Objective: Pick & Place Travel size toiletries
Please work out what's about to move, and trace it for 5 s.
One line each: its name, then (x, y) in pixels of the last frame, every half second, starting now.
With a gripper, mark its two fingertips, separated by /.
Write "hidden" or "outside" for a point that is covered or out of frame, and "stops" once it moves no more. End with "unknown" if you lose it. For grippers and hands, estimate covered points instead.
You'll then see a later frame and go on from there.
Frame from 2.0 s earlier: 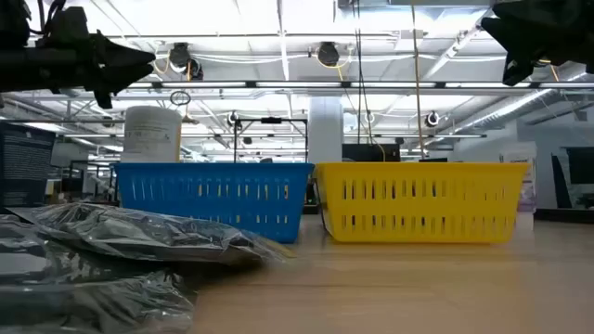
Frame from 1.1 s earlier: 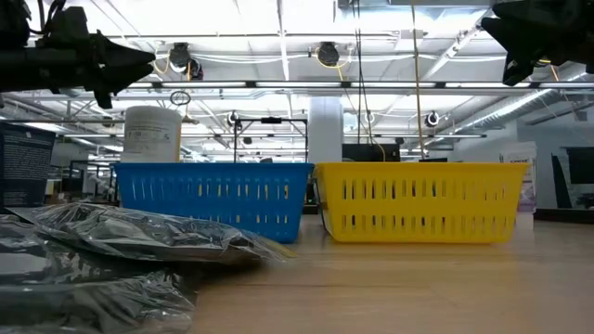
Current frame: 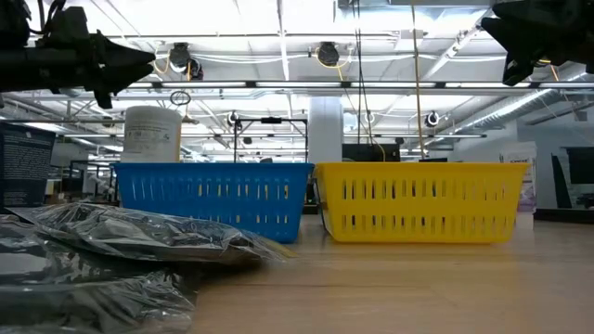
white and purple toothpaste tube: (520, 184) (520, 184) (520, 184) (520, 184) (520, 184) (520, 184) (520, 184) (521, 185) (522, 185) (521, 184) (508, 165)
robot's right gripper: (490, 36)/(481, 45) (490, 36)/(481, 45) (490, 42)/(481, 51) (480, 111)/(474, 115) (481, 152)/(475, 155) (478, 140)/(469, 146) (475, 128)/(464, 134) (487, 142)/(478, 147) (494, 165)/(487, 167) (489, 164)/(489, 165) (473, 136)/(473, 136)

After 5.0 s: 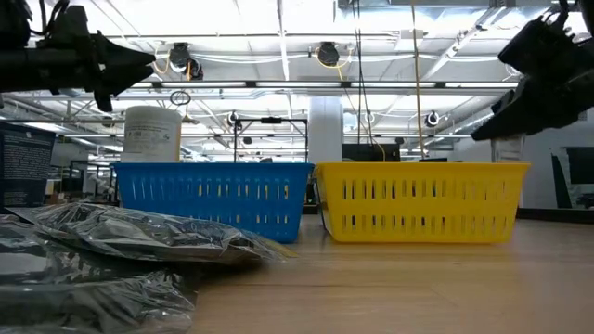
white and purple toothpaste tube: (508, 165) (462, 130) (417, 94) (391, 77) (371, 65) (350, 53) (347, 43) stops
robot's left gripper: (158, 69)/(157, 59) (161, 85)/(159, 73) (174, 82)/(172, 69) (189, 70)/(187, 57) (240, 44)/(236, 29) (306, 67)/(305, 52) (312, 65)/(312, 52) (347, 89)/(354, 74) (349, 83)/(356, 68) (351, 81)/(353, 76) (352, 80)/(353, 77)
robot's right gripper: (473, 136)/(473, 136) (441, 72)/(441, 72) (385, 65)/(385, 65) (337, 44)/(337, 44) (316, 36)/(316, 36) (321, 26)/(321, 26) (324, 12)/(324, 12) stops

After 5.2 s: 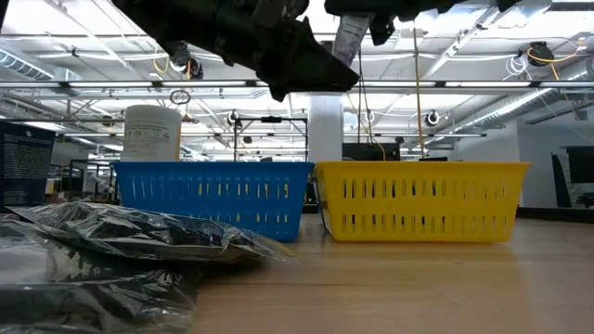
white and purple toothpaste tube: (347, 45) (303, 72) (258, 99) (242, 128) (246, 158) (249, 187) hidden hidden hidden hidden hidden
robot's left gripper: (351, 81)/(353, 78) (325, 119)/(326, 117) (240, 134)/(241, 134) (224, 158)/(226, 158) (228, 175)/(230, 175) (236, 175)/(239, 175) (234, 168)/(236, 169) (209, 149)/(210, 144) (117, 144)/(120, 135) (69, 144)/(74, 139) (40, 140)/(53, 137)
robot's right gripper: (324, 9)/(324, 12) outside/(324, 10) outside outside/(356, 5) outside/(361, 19) outside/(360, 17) (374, 3)/(362, 23) stops

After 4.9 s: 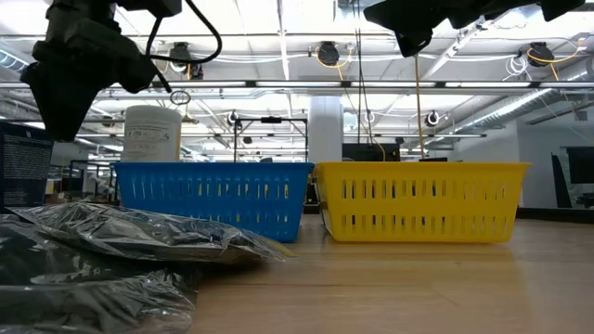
dark navy tube: (24, 174) (24, 174) (24, 174) (24, 174) (25, 174) (26, 173) (35, 168) (106, 111) (194, 46) (251, 23) (294, 16)
robot's left gripper: (47, 141)/(58, 139) (19, 135)/(32, 132) (16, 136)/(29, 134) (16, 136)/(30, 134) (14, 136)/(28, 134) (18, 134)/(18, 134) (24, 136)/(24, 136) (101, 72)/(101, 72) (185, 8)/(185, 8) outside outside
robot's right gripper: (374, 2)/(362, 21) (374, 2)/(362, 21) (374, 2)/(362, 21) (374, 2)/(362, 21) (374, 2)/(362, 21) (374, 2)/(362, 21) (374, 2)/(362, 21) (374, 2)/(362, 21) outside/(361, 18) (365, 1)/(356, 19) (366, 16)/(357, 32)

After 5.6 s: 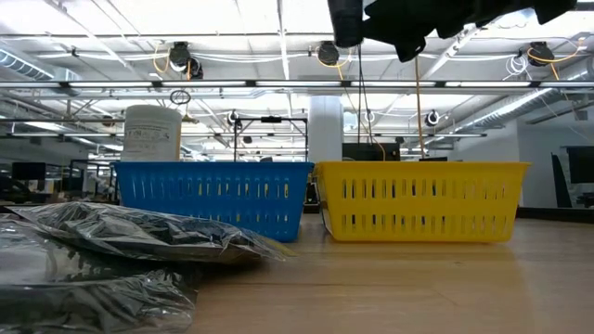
dark navy tube: (345, 7) hidden hidden hidden hidden hidden hidden hidden hidden (376, 118) hidden
robot's right gripper: (360, 22)/(353, 37) (361, 23)/(349, 46) (357, 10)/(345, 34) (355, 6)/(345, 29) (353, 10)/(346, 25) (353, 14)/(347, 26) (353, 14)/(347, 26) (355, 31)/(350, 41) (363, 115)/(362, 119) (387, 157)/(387, 159) (391, 161)/(391, 163)

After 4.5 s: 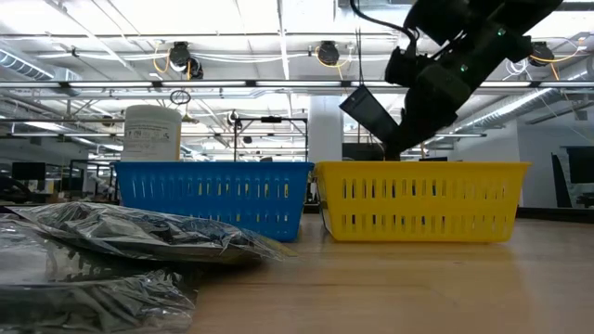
small black tube: (432, 191) (432, 191) (432, 191) (432, 191) (432, 191) (432, 191) (432, 191) (432, 191) (432, 191) (429, 188) (426, 179)
robot's right gripper: (387, 157)/(387, 159) (391, 161)/(391, 163) (392, 160)/(392, 164) (385, 143)/(386, 144) (406, 133)/(410, 134) (421, 146)/(428, 146) (427, 150)/(434, 151) (428, 165)/(435, 165) (428, 168)/(434, 169) (431, 169)/(431, 169) (425, 155)/(425, 155)

